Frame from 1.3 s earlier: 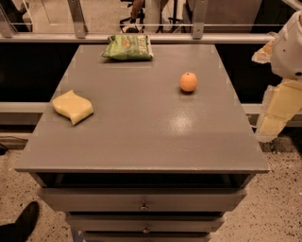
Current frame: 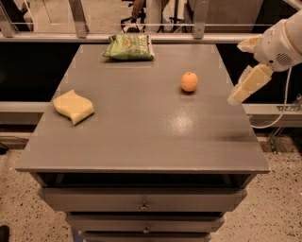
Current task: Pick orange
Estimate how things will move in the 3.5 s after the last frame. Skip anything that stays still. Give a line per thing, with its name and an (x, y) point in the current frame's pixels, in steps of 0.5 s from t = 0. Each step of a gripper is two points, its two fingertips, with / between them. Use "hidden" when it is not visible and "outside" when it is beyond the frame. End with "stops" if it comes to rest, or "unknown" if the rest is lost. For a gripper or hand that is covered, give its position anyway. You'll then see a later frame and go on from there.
orange: (188, 82) (188, 82) (188, 82) (188, 82) (188, 82) (189, 81) (189, 80) (197, 68)
robot gripper: (231, 102)/(238, 46) (210, 99)/(223, 55) (189, 96)/(207, 63) (185, 96)/(203, 65) (184, 94)/(202, 65) (184, 90)/(194, 73) (183, 89)/(191, 76) (191, 77)/(199, 63)

